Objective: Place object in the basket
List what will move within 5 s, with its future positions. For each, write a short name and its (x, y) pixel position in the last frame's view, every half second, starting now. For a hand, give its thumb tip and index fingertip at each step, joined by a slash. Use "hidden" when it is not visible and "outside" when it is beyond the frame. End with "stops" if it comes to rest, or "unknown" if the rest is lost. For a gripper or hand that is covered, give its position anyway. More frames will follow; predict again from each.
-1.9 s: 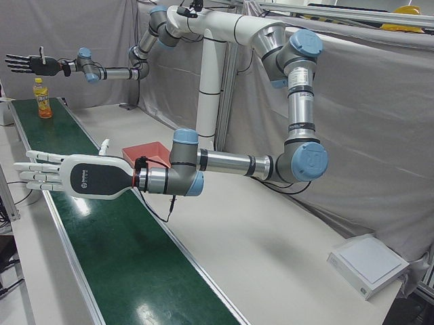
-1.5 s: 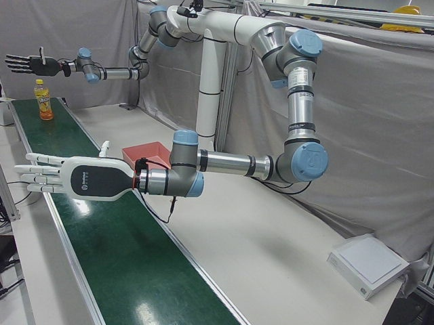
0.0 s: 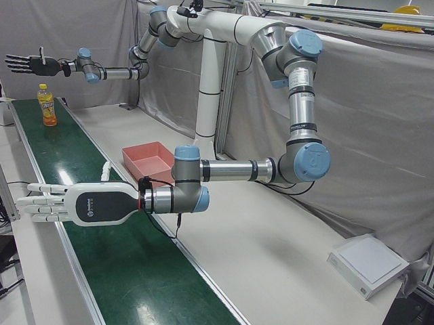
orange drink bottle with yellow cap: (47, 106) (48, 108) (50, 110) (51, 112) (53, 114) (54, 116) (55, 118) (57, 121) (58, 123) (60, 125) (62, 128)

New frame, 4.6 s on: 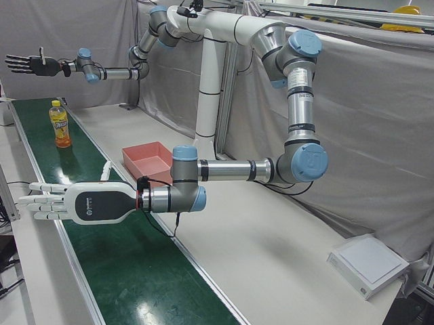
orange drink bottle with yellow cap: (60, 125) (62, 128) (65, 132) (66, 134) (68, 137) (70, 140) (71, 142) (73, 145) (75, 148) (77, 151) (79, 154)
right robot hand: (109, 162)/(30, 186) (109, 161)/(30, 185) (109, 160)/(30, 184) (109, 160)/(30, 183) (108, 160)/(30, 183) (108, 160)/(30, 183) (108, 160)/(30, 184) (108, 160)/(30, 182) (107, 157)/(30, 178) (105, 153)/(31, 172) (103, 150)/(32, 166)

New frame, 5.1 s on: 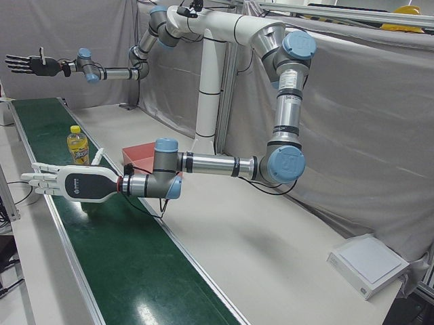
orange drink bottle with yellow cap: (79, 154) (81, 158) (83, 161) (83, 161) (83, 158) (97, 148) (112, 136) (128, 124) (132, 131) (137, 138) (141, 145)
right robot hand: (102, 149)/(32, 165) (103, 146)/(35, 160) (103, 143)/(37, 155) (99, 141)/(48, 150) (92, 140)/(64, 144) (105, 132)/(82, 134) (120, 123)/(101, 124) (134, 114)/(119, 114) (143, 114)/(121, 114) (152, 115)/(122, 114) (160, 116)/(123, 114)

